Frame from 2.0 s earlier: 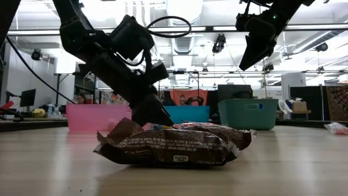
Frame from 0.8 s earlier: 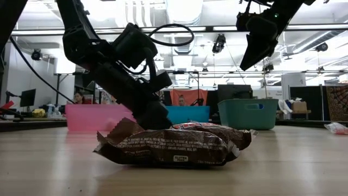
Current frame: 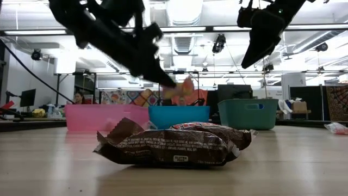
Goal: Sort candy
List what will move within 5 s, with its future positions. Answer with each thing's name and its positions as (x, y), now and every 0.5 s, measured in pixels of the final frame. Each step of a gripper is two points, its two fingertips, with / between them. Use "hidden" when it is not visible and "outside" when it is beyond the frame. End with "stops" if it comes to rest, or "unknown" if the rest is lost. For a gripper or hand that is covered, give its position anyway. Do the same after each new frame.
yellow and pink candy packet: (179, 90) (170, 64) (170, 84) (173, 97) hidden hidden hidden hidden hidden hidden hidden
small blue candy in clear wrapper: (149, 128) (149, 128) (149, 128) (149, 128) (149, 128) (149, 128) (149, 128) (149, 128) (149, 128) (144, 114) (138, 97)
robot's left gripper: (174, 86)/(174, 86) (165, 55)/(165, 55) (168, 82)/(168, 82) (173, 95)/(173, 95) (170, 96)/(172, 96) (160, 94)/(158, 93) (152, 103)/(149, 104) (154, 103)/(152, 105) (153, 121)/(152, 125) (153, 130)/(152, 133) (157, 111)/(157, 111)
robot's right gripper: (244, 66)/(244, 67) (244, 66)/(244, 68) (236, 63)/(238, 64) (235, 65)/(237, 67) (236, 65)/(238, 67) (236, 64)/(238, 67) (237, 63)/(239, 67) (238, 63)/(239, 66) (238, 63)/(240, 66) (240, 61)/(241, 65) (240, 61)/(241, 65)

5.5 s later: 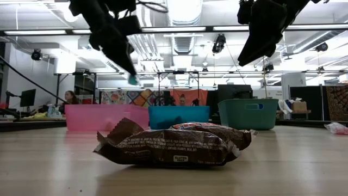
teal ring candy in clear wrapper: hidden hidden hidden hidden hidden hidden hidden hidden (290, 92) (227, 48) (211, 43)
robot's left gripper: (134, 74)/(134, 74) (115, 97)/(115, 97) (114, 116)/(114, 116) (114, 115)/(115, 115) (124, 94)/(126, 93) (147, 36)/(147, 32) (147, 21)/(145, 15) (154, 34)/(152, 29) (161, 41)/(160, 37) (183, 34)/(179, 27) (187, 28)/(183, 21)
robot's right gripper: (240, 61)/(241, 64) (241, 63)/(241, 66) (241, 62)/(241, 66) (241, 62)/(242, 66) (257, 51)/(257, 60) (344, 90)/(343, 98) outside outside (301, 96)/(301, 96) (215, 38)/(215, 38) (195, 32)/(195, 33)

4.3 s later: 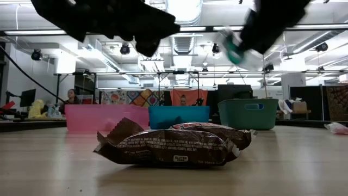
teal ring candy in clear wrapper: (234, 50) (218, 45) (201, 40) (183, 44) (142, 73) (115, 96) hidden hidden hidden hidden hidden
robot's left gripper: (176, 27)/(173, 21) (186, 34)/(182, 28) (187, 27)/(184, 23) (181, 37)/(181, 37) (140, 68)/(140, 68) (116, 96)/(116, 96) (115, 99)/(117, 99) (130, 92)/(132, 92) (138, 85)/(139, 85) (142, 80)/(143, 79) (138, 80)/(140, 80)
robot's right gripper: (239, 52)/(239, 52) (199, 28)/(199, 28) (193, 35)/(193, 35) (194, 37)/(192, 44) (198, 40)/(198, 47) (198, 46)/(199, 53) (198, 46)/(200, 54) (199, 56)/(204, 64) (207, 66)/(214, 72) (201, 92)/(208, 94) (191, 107)/(201, 105)

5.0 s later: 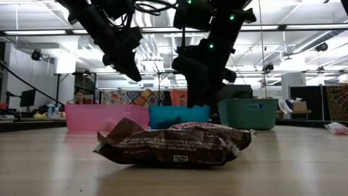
small brown candy packet: hidden hidden hidden (191, 118) (201, 112) (216, 103) (232, 94) hidden hidden hidden hidden
robot's left gripper: (138, 80)/(140, 80) (133, 66)/(134, 66) (133, 66)/(134, 66) (133, 67)/(134, 66) (134, 57)/(135, 56) (129, 45)/(129, 43) stops
robot's right gripper: (191, 107)/(201, 105) (191, 117)/(202, 115) (189, 134)/(200, 131) (191, 130)/(196, 129) (189, 101)/(190, 101) (223, 63)/(223, 63) (235, 88)/(235, 88) (239, 104)/(239, 104) (242, 105)/(242, 105) (246, 112)/(247, 112) (244, 105)/(244, 106)

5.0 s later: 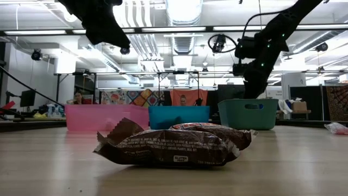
yellow candy packet: hidden hidden hidden hidden hidden hidden (3, 100) (38, 99) (95, 96) (153, 93) (168, 102)
robot's left gripper: (128, 46)/(128, 44) (81, 64)/(81, 60) outside outside outside outside outside (85, 57)/(85, 57) (150, 61)/(150, 61) (171, 81)/(171, 81) (174, 101)/(174, 101)
robot's right gripper: (244, 105)/(244, 106) (246, 86)/(246, 87) (248, 74)/(248, 75) (249, 74)/(248, 75) (249, 74)/(248, 75) (249, 74)/(248, 75) (249, 67)/(248, 68) (247, 52)/(246, 54) (248, 35)/(246, 37) (243, 42)/(243, 44) (245, 54)/(245, 55)

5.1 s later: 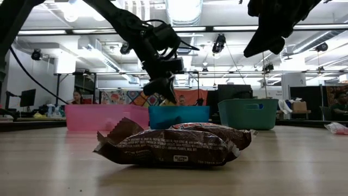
lime green wrapped candy: hidden hidden hidden hidden hidden hidden hidden hidden (200, 113) (184, 97) (168, 80)
robot's left gripper: (174, 100)/(174, 100) (173, 98)/(172, 100) (169, 76)/(168, 76) (145, 59)/(146, 59) (139, 51)/(139, 51) (136, 58)/(136, 58) (136, 58)/(136, 58) (145, 57)/(145, 55) (147, 52)/(146, 50) (147, 72)/(145, 66) (153, 66)/(150, 57)
robot's right gripper: (245, 54)/(246, 56) (240, 50)/(241, 52) (235, 78)/(237, 80) (227, 94)/(229, 95) (215, 104)/(217, 105) (216, 118)/(225, 118) (216, 132)/(227, 130) (222, 133)/(222, 133) (206, 114)/(206, 114) (164, 73)/(164, 73) (161, 71)/(161, 71)

